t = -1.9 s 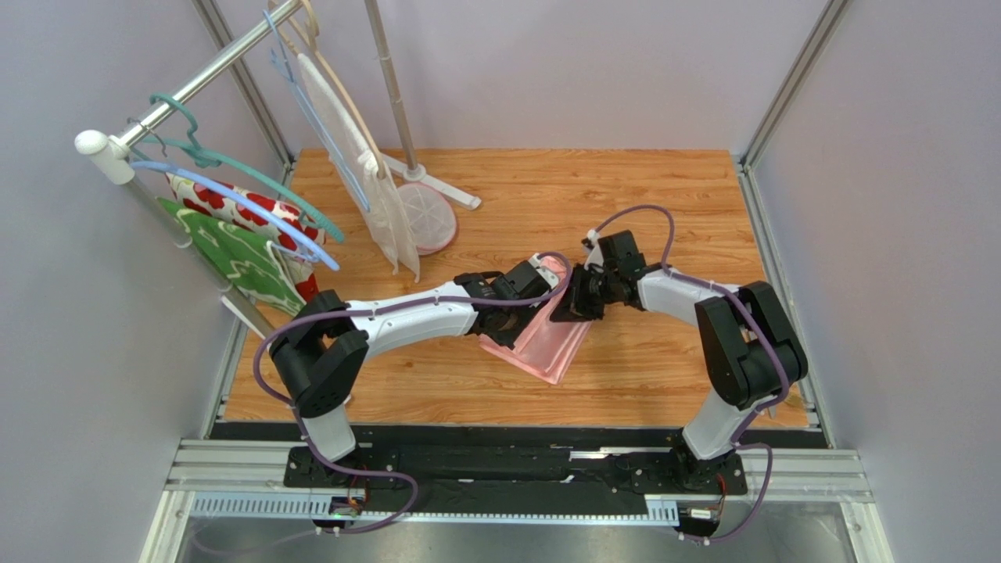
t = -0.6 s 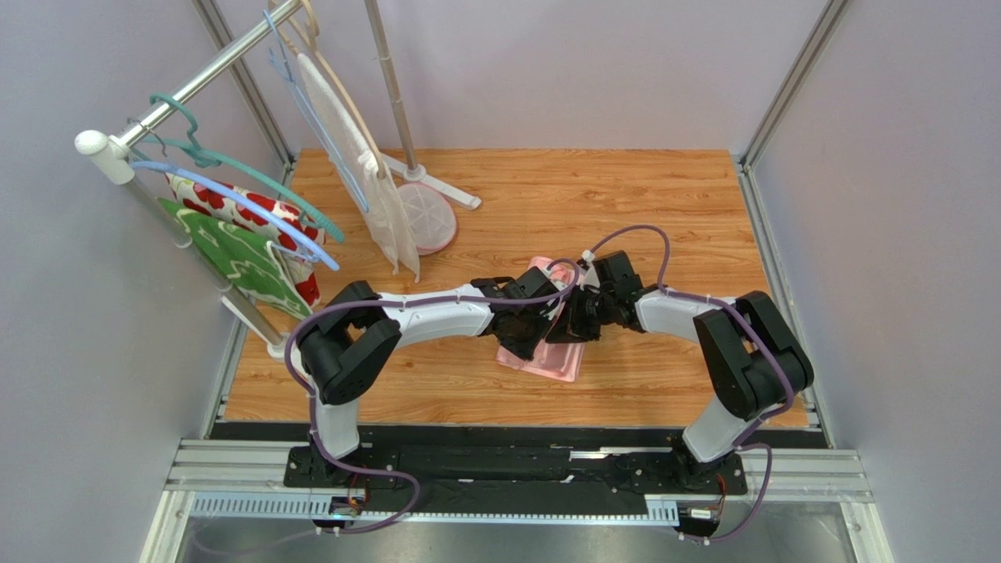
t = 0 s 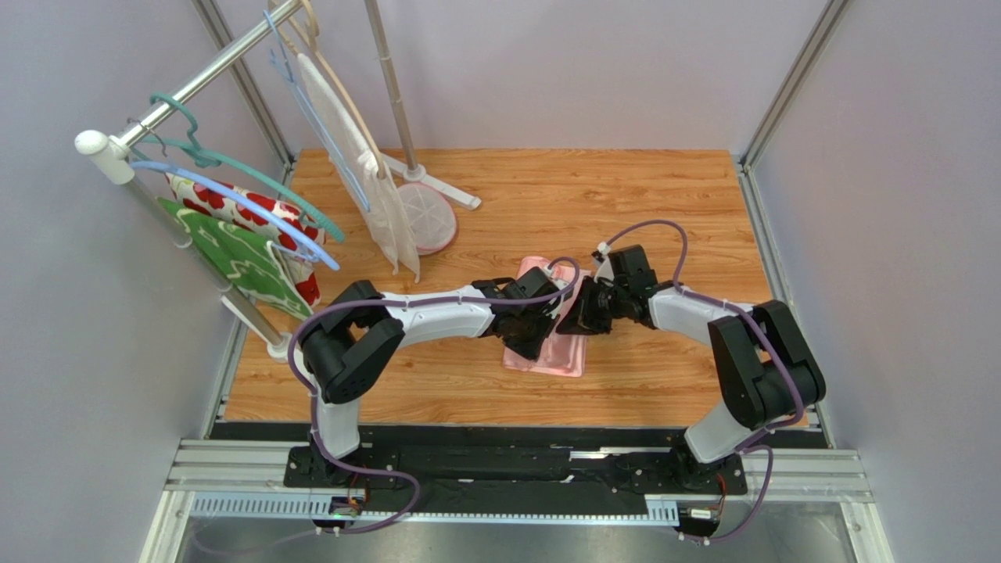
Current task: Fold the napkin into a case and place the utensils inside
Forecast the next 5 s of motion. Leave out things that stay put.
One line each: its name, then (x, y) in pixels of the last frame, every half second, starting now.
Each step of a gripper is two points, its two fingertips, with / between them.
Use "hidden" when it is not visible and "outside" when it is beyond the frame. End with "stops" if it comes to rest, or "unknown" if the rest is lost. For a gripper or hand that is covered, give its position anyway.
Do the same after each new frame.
robot's left gripper: (538, 359)/(538, 359) (539, 359)/(539, 359) (552, 361)/(552, 361) (544, 358)/(548, 361) (530, 317)/(530, 317) (521, 344)/(521, 344) (521, 352)/(521, 352) (522, 353)/(522, 353) (516, 370)/(516, 370) (526, 371)/(526, 371) (530, 308)/(530, 308)
robot's right gripper: (557, 330)/(557, 330) (575, 358)/(575, 358) (581, 361)/(581, 361) (581, 349)/(581, 349) (569, 326)/(569, 326) (525, 314)/(525, 314) (520, 316)/(520, 316) (520, 313)/(520, 313) (519, 311)/(519, 311) (529, 306)/(529, 306) (549, 342)/(549, 342)

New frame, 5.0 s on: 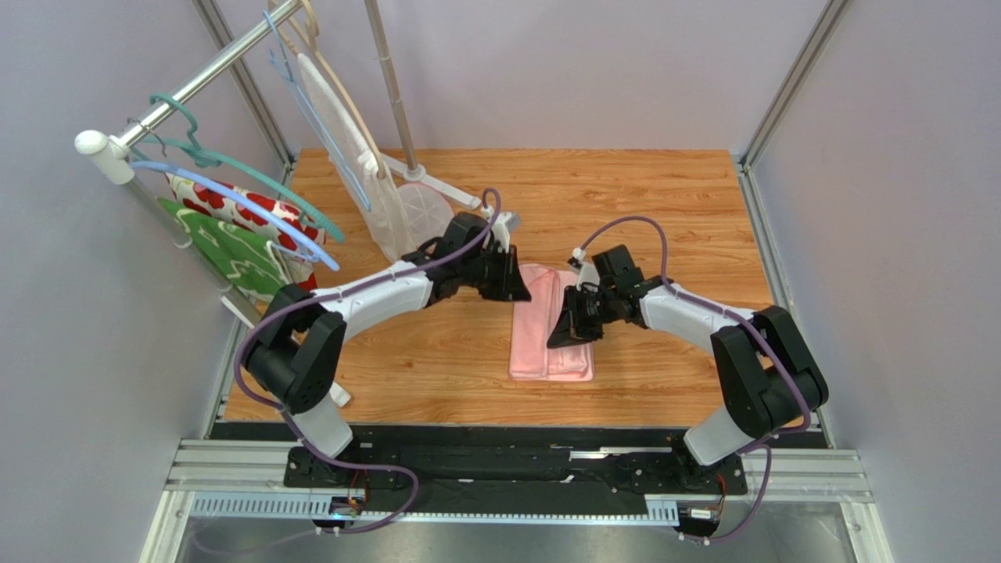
robot's left gripper: (531, 299)/(531, 299) (537, 270)/(537, 270) (533, 276)/(535, 276) (529, 269)/(533, 271) (533, 270)/(539, 272) (543, 278)/(544, 278) (532, 257)/(532, 257) (533, 274)/(533, 274) stops
robot's right gripper: (547, 345)/(548, 345) (543, 367)/(543, 367) (547, 292)/(549, 293) (543, 283)/(543, 283) (547, 280)/(547, 280) (553, 273)/(553, 273) (552, 272)/(552, 272) (552, 272)/(552, 272) (550, 269)/(553, 271) (536, 264)/(536, 264) (547, 257)/(551, 260)

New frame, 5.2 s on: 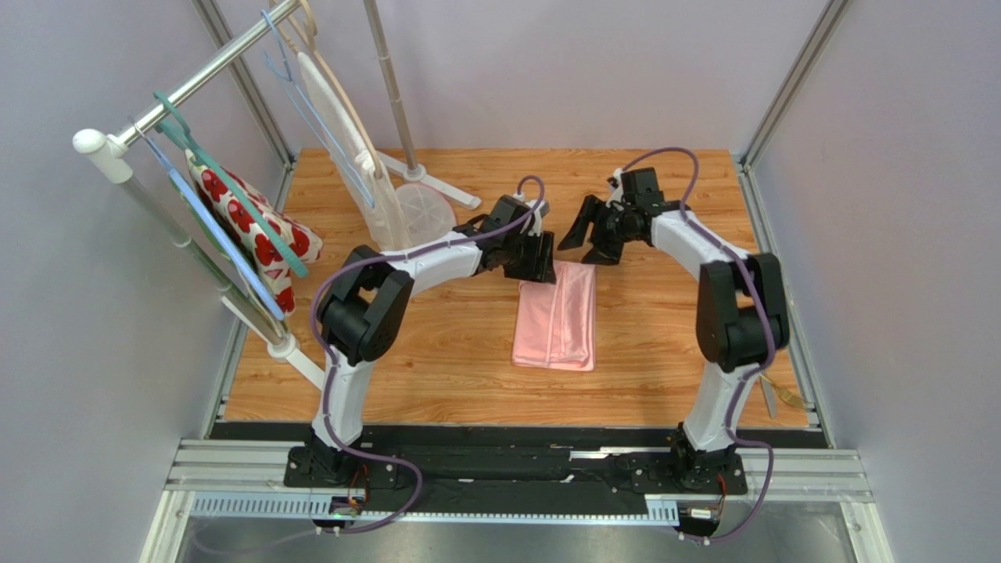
pink napkin: (555, 314) (555, 314) (555, 314) (556, 316) (558, 325) (558, 334) (564, 340) (566, 341) (573, 341) stops
robot's left gripper: (538, 279)/(557, 282) (579, 327)/(611, 347) (569, 336)/(597, 351) (577, 347)/(600, 360) (581, 361)/(581, 361) (581, 363)/(581, 363) (588, 359)/(588, 359) (594, 360)/(594, 360) (584, 346)/(599, 350) (575, 307)/(575, 307) (565, 304)/(565, 304)
robot's right gripper: (562, 248)/(584, 260) (636, 308)/(669, 335) (650, 302)/(683, 331) (644, 298)/(675, 326) (626, 294)/(654, 322) (588, 290)/(616, 312) (580, 296)/(597, 310) (588, 297)/(588, 297) stops

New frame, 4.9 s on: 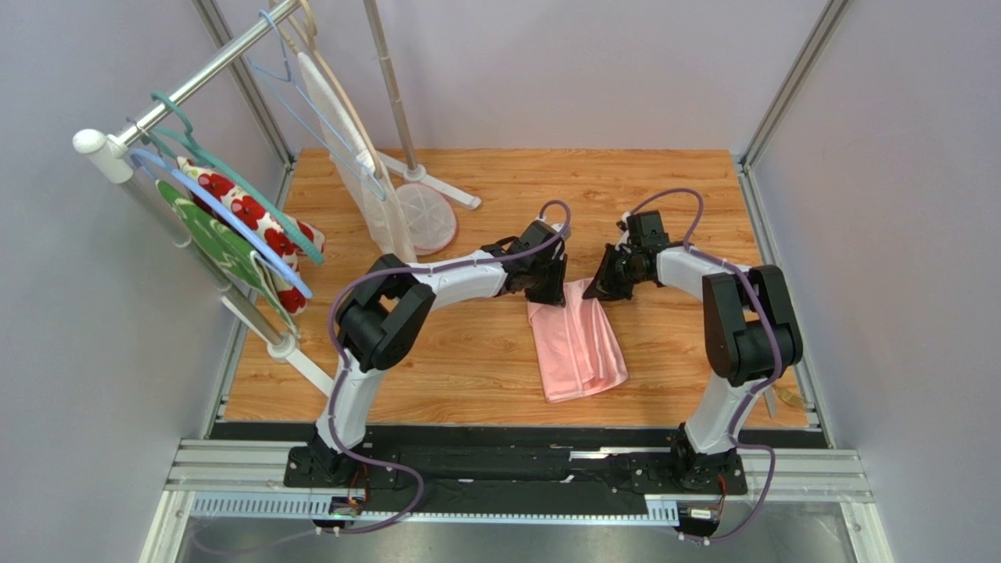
robot's left gripper: (565, 304)/(565, 304) (570, 299)/(570, 299) (568, 304)/(568, 304) (550, 316)/(550, 316) (548, 335)/(548, 335) (555, 330)/(555, 330) (556, 330)/(556, 330) (546, 338)/(546, 338) (532, 316)/(541, 317) (516, 300)/(518, 300) (510, 304)/(510, 304)
robot's right gripper: (585, 296)/(585, 296) (568, 294)/(568, 294) (571, 296)/(571, 296) (573, 298)/(573, 298) (568, 298)/(568, 298) (557, 311)/(564, 312) (547, 300)/(563, 305) (538, 306)/(551, 313) (537, 293)/(550, 299) stops

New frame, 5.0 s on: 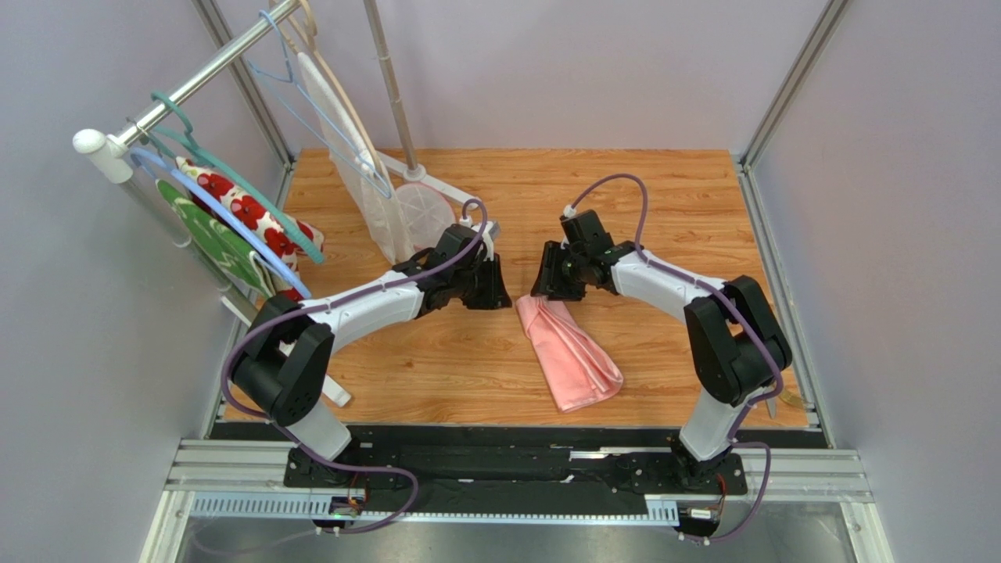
robot's left gripper: (509, 304)/(510, 304) (511, 307)/(511, 307) (511, 310)/(513, 310) (516, 310)/(522, 311) (534, 305)/(542, 308) (535, 315)/(546, 321) (537, 314)/(537, 314) stops
robot's right gripper: (534, 293)/(550, 297) (533, 301)/(548, 303) (533, 299)/(546, 301) (539, 301)/(539, 301) (552, 301)/(552, 301) (553, 301)/(554, 302) (553, 305)/(553, 306) (550, 315)/(550, 315) (539, 313)/(539, 313) stops

